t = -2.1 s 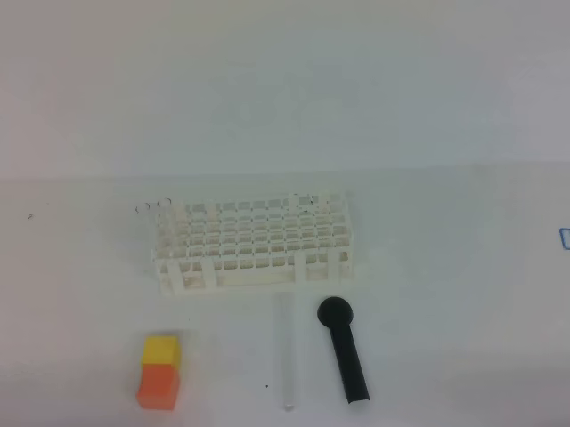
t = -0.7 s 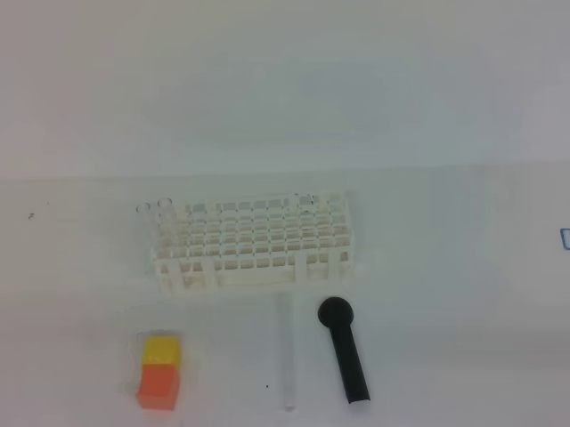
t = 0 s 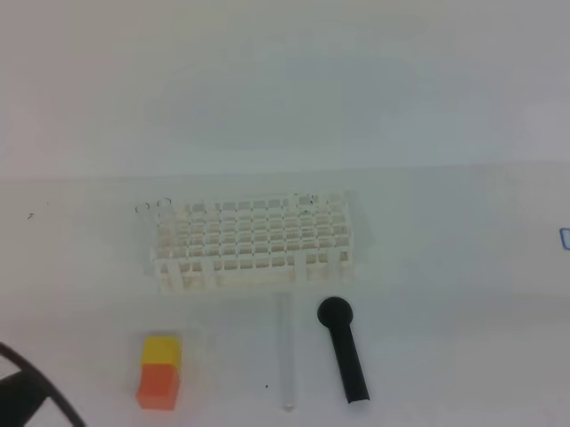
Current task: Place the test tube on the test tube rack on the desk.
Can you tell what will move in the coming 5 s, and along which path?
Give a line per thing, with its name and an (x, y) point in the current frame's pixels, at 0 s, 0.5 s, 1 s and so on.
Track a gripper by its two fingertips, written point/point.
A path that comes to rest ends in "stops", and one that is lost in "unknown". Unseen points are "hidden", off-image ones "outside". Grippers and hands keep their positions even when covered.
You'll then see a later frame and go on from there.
clear glass test tube: (286, 351) (286, 351) (286, 351) (286, 351) (286, 351) (286, 351) hidden (291, 350) (290, 325) (275, 246) (232, 175)
left gripper: (39, 375)/(46, 390) (194, 336)/(196, 355) (282, 333)/(292, 363) (316, 348)/(332, 382) (312, 352)/(306, 388) (303, 360)/(293, 392) (292, 366)/(290, 394) (284, 375)/(288, 392) (281, 357)/(286, 370) (274, 299)/(278, 323) (241, 253)/(254, 285)

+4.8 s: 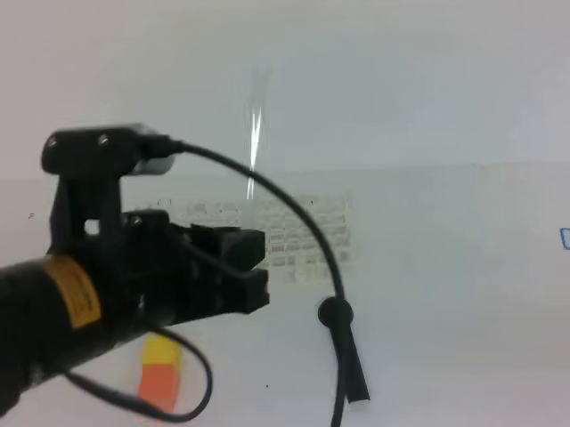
clear glass test tube: (254, 167) (199, 188) (225, 212) (220, 203) (218, 200) (219, 201) (220, 203) (220, 205) (221, 207) (227, 193) (235, 175)
left gripper: (263, 245)/(266, 286) (208, 265)/(235, 283) (227, 284)/(252, 302) (227, 276)/(252, 295) (227, 273)/(252, 293) (227, 274)/(252, 293) (228, 275)/(253, 294) (229, 276)/(254, 296) (230, 279)/(255, 298) (191, 316)/(212, 332) (142, 362)/(158, 374)
right gripper: outside outside (542, 407)/(548, 337) (440, 278)/(444, 213) (305, 222)/(320, 162) (209, 206)/(231, 153) (153, 184)/(176, 138) (148, 168)/(164, 137) (154, 160)/(165, 140) (162, 144)/(174, 125) (172, 124)/(184, 106)

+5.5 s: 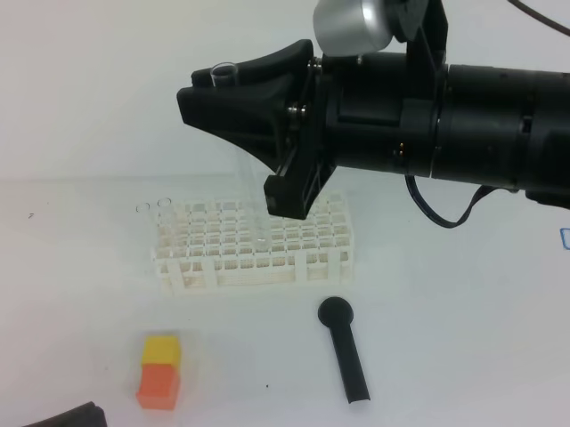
clear glass test tube: (243, 157) (243, 157) (246, 153) hidden hidden hidden hidden (190, 188) (191, 198) (187, 205) (188, 212)
right gripper: (181, 105)/(194, 86) (181, 105)/(194, 86) (182, 104)/(195, 84) (184, 108)/(198, 92) (186, 116)/(202, 105) (189, 123)/(206, 118) (177, 132)/(194, 126) (165, 141)/(181, 134) (165, 155)/(183, 149) (161, 165)/(178, 158) (164, 175)/(181, 168)

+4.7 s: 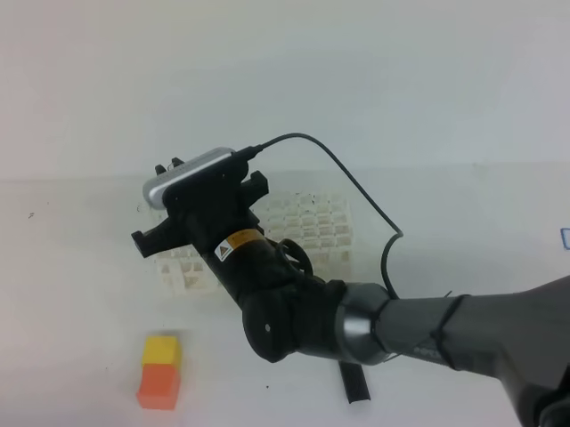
clear glass test tube: (185, 208) (190, 215) (194, 221) (195, 222) (198, 225) (199, 226) (201, 224) (201, 221) hidden hidden hidden
right gripper: (159, 169)/(176, 162) (167, 179)/(184, 172) (173, 187)/(190, 181) (175, 190)/(191, 184) (177, 195)/(193, 189) (182, 197)/(198, 191) (185, 199)/(203, 192) (183, 199)/(208, 191) (180, 203)/(209, 193) (178, 210)/(208, 200) (175, 204)/(210, 191)

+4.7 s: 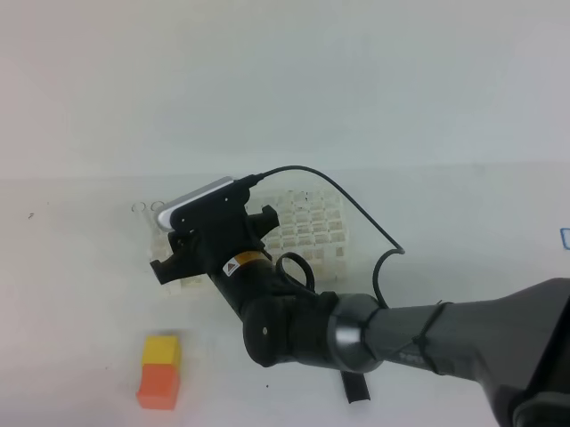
right gripper: (177, 213)/(208, 202) (174, 197)/(212, 184) (174, 176)/(227, 160) (180, 213)/(234, 194) (168, 158)/(222, 126) (159, 114)/(212, 71) outside (525, 193)/(532, 182) outside outside outside

